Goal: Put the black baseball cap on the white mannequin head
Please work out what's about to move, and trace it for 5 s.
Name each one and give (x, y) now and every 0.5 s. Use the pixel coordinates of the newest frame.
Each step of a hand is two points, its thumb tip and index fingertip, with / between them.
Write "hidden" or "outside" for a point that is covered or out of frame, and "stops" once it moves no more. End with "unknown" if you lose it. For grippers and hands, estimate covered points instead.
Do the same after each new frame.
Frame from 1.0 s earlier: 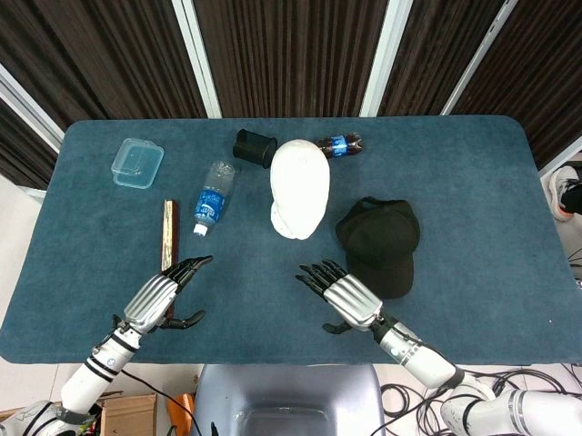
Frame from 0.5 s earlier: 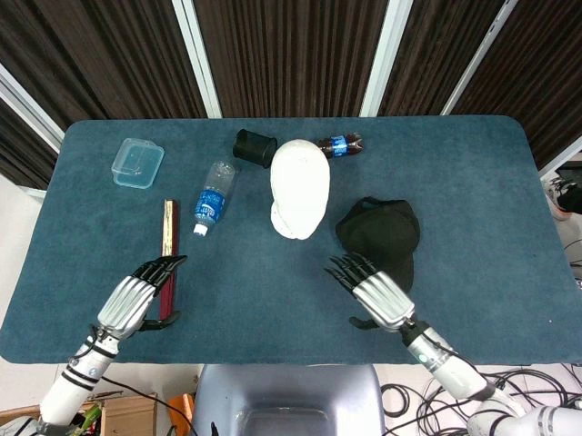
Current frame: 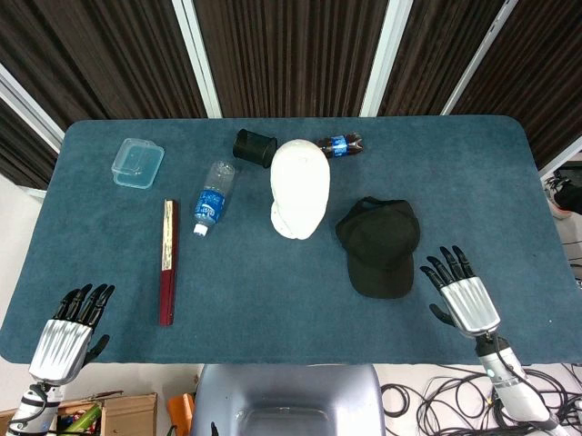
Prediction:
black baseball cap: (379, 245) (379, 245) (379, 245) (378, 244) (376, 237) (386, 221) (403, 198) (384, 154) (336, 141) (312, 166) (308, 182)
left hand: (108, 336)/(114, 286) (105, 339)/(110, 290) (101, 340)/(105, 292) (98, 341)/(102, 292) (96, 340)/(100, 291) (94, 340)/(98, 291) (95, 340)/(99, 292) (93, 340)/(98, 290) (91, 339)/(95, 289) stops
right hand: (431, 306)/(421, 268) (417, 305)/(415, 274) (400, 312)/(397, 275) (390, 298)/(391, 266) (387, 287)/(388, 257) (398, 265)/(405, 243) (422, 232)/(428, 213) (392, 191)/(396, 177) (331, 185)/(330, 171) (306, 216)/(302, 204) (317, 234)/(310, 221)

